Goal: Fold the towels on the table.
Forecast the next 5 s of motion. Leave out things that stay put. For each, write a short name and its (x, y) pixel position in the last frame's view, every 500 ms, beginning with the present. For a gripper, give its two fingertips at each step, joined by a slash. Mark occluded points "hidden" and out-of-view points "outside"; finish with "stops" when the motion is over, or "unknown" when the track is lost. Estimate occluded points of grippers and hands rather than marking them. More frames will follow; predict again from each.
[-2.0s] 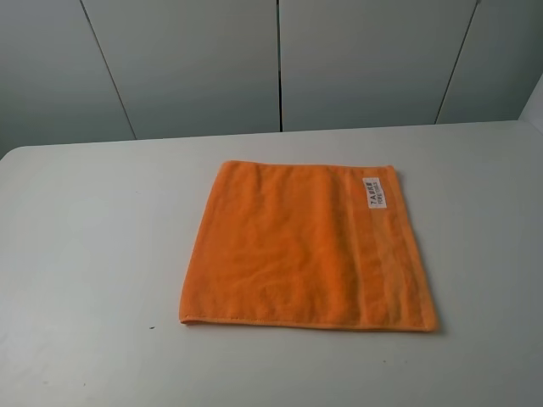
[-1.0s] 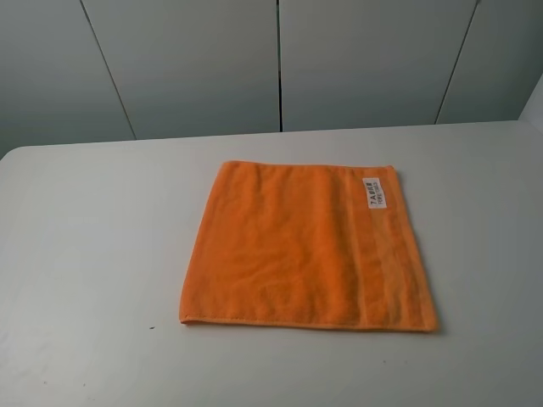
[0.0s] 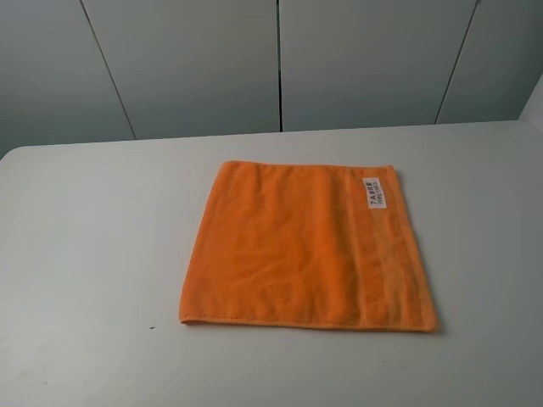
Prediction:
left gripper: outside outside (117, 278)/(115, 225) (145, 302)/(141, 247) (173, 325)/(168, 270) (191, 337)/(186, 281) (196, 341)/(193, 286) (200, 342)/(198, 289) (200, 345)/(199, 294) stops
right gripper: outside outside (449, 355)/(447, 269) (428, 353)/(427, 272) (406, 350)/(407, 274) (397, 352)/(399, 279) (399, 357)/(400, 287) (404, 361)/(403, 297) (408, 365)/(406, 305) (409, 368)/(407, 309) (408, 369)/(406, 309)

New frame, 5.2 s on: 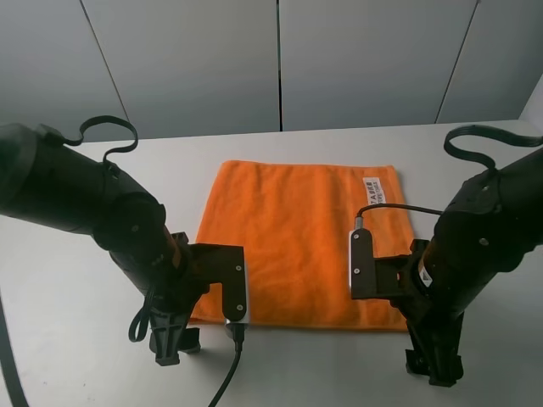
orange towel: (307, 248) (310, 250) (312, 252) (314, 246) (315, 231) (316, 215) (312, 201) (306, 190) stops
left gripper: (199, 348)/(198, 298) (203, 334)/(202, 301) (207, 320)/(206, 305) (209, 295)/(209, 290) (210, 258)/(210, 253) (211, 220)/(211, 215) (209, 186)/(208, 181) (207, 159)/(207, 154) (217, 160)/(216, 155) (223, 160)/(222, 155) (224, 161)/(222, 156)
right gripper: (407, 369)/(406, 309) (407, 351)/(406, 312) (407, 332)/(407, 315) (410, 304)/(410, 298) (416, 264)/(416, 258) (422, 222)/(421, 216) (412, 189)/(411, 184) (400, 172)/(400, 167) (398, 175)/(398, 170) (395, 178)/(395, 173) (392, 182)/(392, 177)

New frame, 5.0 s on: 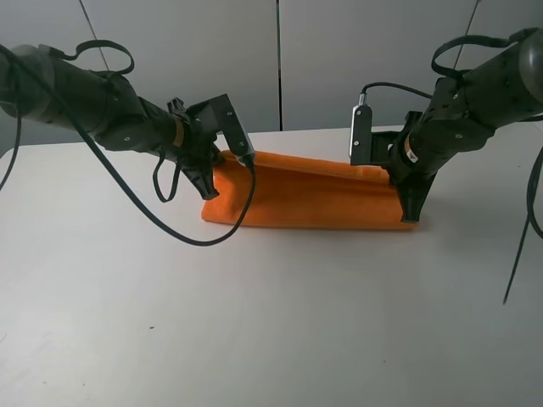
left gripper: (224, 161)/(222, 156) (214, 180)/(201, 142) (212, 163)/(181, 139) (215, 173)/(171, 162) (221, 195)/(178, 187) (220, 202)/(178, 195) (219, 210)/(179, 203) stops
right gripper: (392, 182)/(392, 177) (405, 200)/(404, 160) (389, 183)/(427, 159) (379, 183)/(437, 174) (375, 181)/(431, 185) (375, 186)/(428, 194) (376, 191)/(426, 202) (363, 190)/(419, 201) (350, 191)/(406, 196) (352, 194)/(380, 191) (352, 185)/(362, 181)

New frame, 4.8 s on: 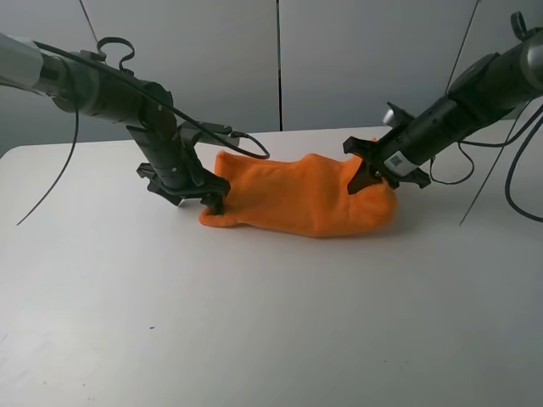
orange towel: (301, 192) (303, 188) (297, 183) (285, 184) (273, 186) (260, 187) (258, 189) (258, 190) (257, 189) (255, 190) (253, 192)
left gripper: (219, 214)/(178, 205) (218, 213)/(177, 205) (218, 213)/(177, 206) (218, 213)/(177, 206) (218, 213)/(177, 206) (217, 214)/(176, 205) (217, 211)/(175, 202) (203, 165)/(159, 154) (164, 84)/(111, 75) (146, 62)/(90, 56) (137, 63)/(81, 58)
right gripper: (350, 192)/(361, 188) (356, 175)/(364, 170) (337, 158)/(346, 155) (311, 157)/(319, 155) (284, 158)/(292, 159) (256, 160)/(264, 162) (253, 170)/(261, 171) (255, 174)/(262, 174) (231, 151)/(262, 180) (206, 156)/(247, 192) (182, 172)/(229, 204)

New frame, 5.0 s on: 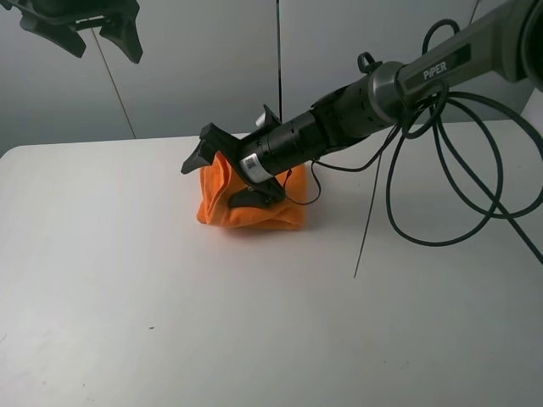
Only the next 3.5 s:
left gripper: (137, 63)/(81, 58) (100, 32)/(35, 29) outside outside outside outside outside outside
right gripper: (182, 172)/(229, 204) (240, 114)/(291, 137) (417, 110)/(495, 109) outside outside outside outside outside

